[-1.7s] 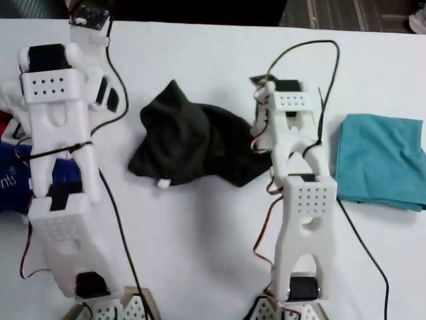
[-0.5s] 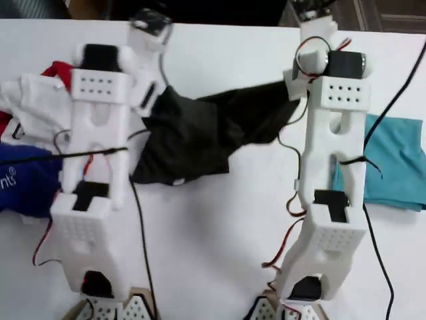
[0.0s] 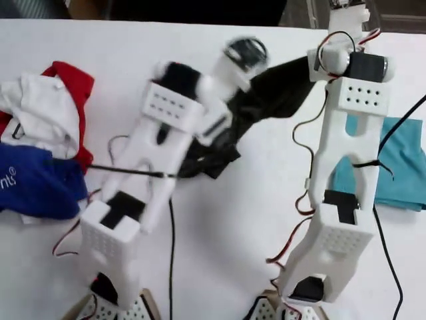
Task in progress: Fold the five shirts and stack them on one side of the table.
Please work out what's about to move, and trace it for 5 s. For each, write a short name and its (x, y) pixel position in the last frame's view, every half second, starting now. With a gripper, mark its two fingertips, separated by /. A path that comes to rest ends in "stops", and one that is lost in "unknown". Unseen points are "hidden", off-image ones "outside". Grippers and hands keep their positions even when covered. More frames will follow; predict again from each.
black printed T-shirt: (223, 125) (232, 121) (239, 117) (238, 119) (238, 121) (238, 121) (239, 119) (238, 112) (238, 106) (242, 110) (248, 138)
left gripper: (217, 149)/(200, 136) (201, 160)/(183, 143) (187, 169)/(170, 149) (194, 174)/(177, 154) (201, 175)/(184, 155) (201, 175)/(190, 162) (196, 168)/(192, 164) (178, 131)/(174, 127) (144, 101)/(140, 96) (120, 99)/(115, 94) (149, 152)/(144, 146)
right gripper: (313, 69)/(318, 70) (329, 68)/(334, 69) (340, 67)/(345, 69) (336, 67)/(341, 69) (336, 67)/(341, 69) (336, 67)/(341, 69) (335, 68)/(340, 70) (339, 59)/(344, 61) (356, 33)/(362, 33) (367, 14)/(374, 13) (335, 51)/(341, 50)

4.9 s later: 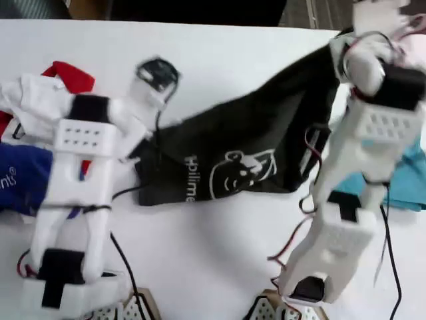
black printed T-shirt: (248, 137) (246, 142) (244, 148) (242, 153) (242, 153) (242, 152) (239, 141) (235, 137) (234, 163) (235, 162) (229, 147)
left gripper: (148, 151)/(144, 146) (152, 159)/(144, 147) (157, 168)/(145, 148) (162, 176)/(146, 149) (162, 171)/(153, 158) (160, 162)/(156, 158) (141, 139)/(136, 134) (88, 112)/(83, 108) (21, 105)/(16, 103) (4, 101)/(1, 99) (7, 92)/(1, 90)
right gripper: (337, 48)/(342, 47) (329, 62)/(334, 62) (321, 77)/(326, 77) (313, 91)/(318, 92) (313, 91)/(318, 92) (314, 89)/(319, 90) (329, 60)/(335, 60) (369, 36)/(374, 34) (415, 75)/(417, 71) (425, 80)/(425, 75) (407, 24)/(414, 21)

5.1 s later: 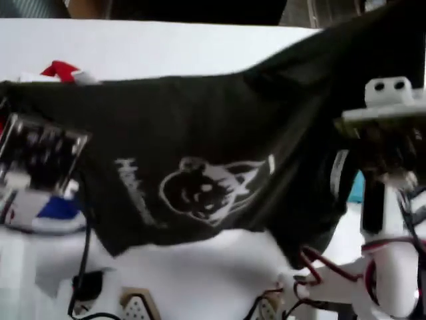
black printed T-shirt: (228, 143) (238, 160) (248, 176) (226, 163) (211, 158) (200, 156) (206, 171) (205, 177) stops
left gripper: (8, 89)/(1, 87) (11, 114)/(4, 112) (15, 139)/(7, 137) (21, 91)/(15, 90) (73, 87)/(67, 84) (115, 93)/(109, 89) (116, 143)/(111, 139) (118, 180)/(114, 176) (117, 215)/(112, 211) (116, 227)/(106, 214) (113, 196)/(99, 180)
right gripper: (402, 10)/(411, 8) (408, 47)/(416, 44) (413, 83)/(422, 80) (375, 21)/(383, 19) (328, 40)/(334, 36) (294, 65)/(298, 61) (308, 116)/(313, 112) (299, 166)/(304, 162) (290, 195)/(295, 191) (286, 203)/(298, 194) (283, 175)/(300, 162)

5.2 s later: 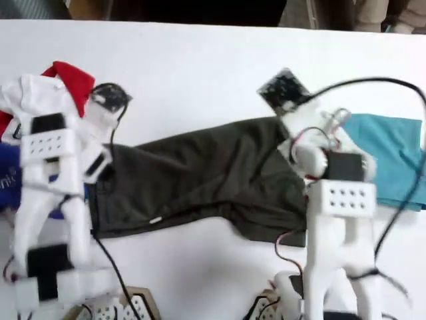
white shirt: (40, 116) (40, 116) (39, 116) (32, 114) (24, 115) (25, 116) stops
dark blue shirt: (39, 182) (39, 182) (38, 183) (35, 186) (27, 191) stops
left gripper: (111, 177)/(97, 161) (103, 168)/(93, 159) (90, 160)/(84, 156) (57, 158)/(51, 155) (41, 168)/(34, 164) (71, 185)/(60, 177) (101, 203)/(86, 190) (113, 218)/(97, 202) (112, 213)/(96, 196) (125, 211)/(109, 193) (115, 228)/(107, 220)
right gripper: (282, 156)/(298, 142) (284, 155)/(300, 142) (288, 154)/(301, 143) (295, 154)/(304, 146) (294, 152)/(303, 144) (286, 148)/(295, 140) (278, 144)/(288, 135) (276, 141)/(285, 133) (279, 138)/(287, 131) stops

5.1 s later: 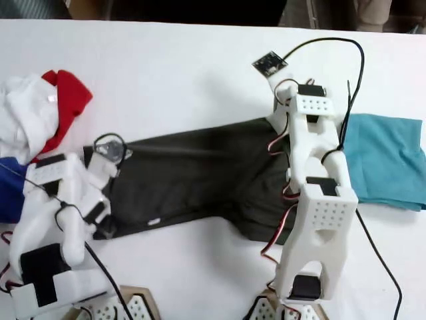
left gripper: (112, 232)/(106, 227) (101, 217)/(87, 201) (107, 208)/(92, 192) (110, 221)/(101, 214) (114, 211)/(106, 206) (118, 193)/(111, 189) (123, 175)/(116, 172) stops
right gripper: (280, 137)/(288, 131) (280, 137)/(288, 131) (270, 142)/(282, 133) (273, 129)/(287, 122) (269, 153)/(283, 145) (263, 187)/(276, 177) (256, 221)/(270, 210) (251, 232)/(266, 220) (247, 236)/(262, 225) (252, 246)/(262, 229) (261, 255)/(264, 232)

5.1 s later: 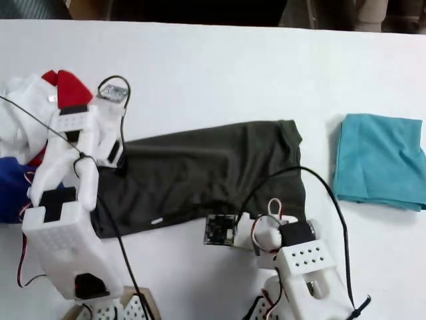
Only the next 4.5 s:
black printed T-shirt: (202, 181) (202, 181) (196, 176) (192, 173) (188, 171) stops
right gripper: (262, 257)/(264, 232) (264, 245)/(264, 237) (261, 206)/(262, 200) (255, 176)/(256, 170) (247, 152)/(248, 146) (237, 146)/(238, 139) (224, 152)/(225, 144) (212, 158)/(213, 149) (209, 158)/(209, 140) (207, 165)/(206, 145)

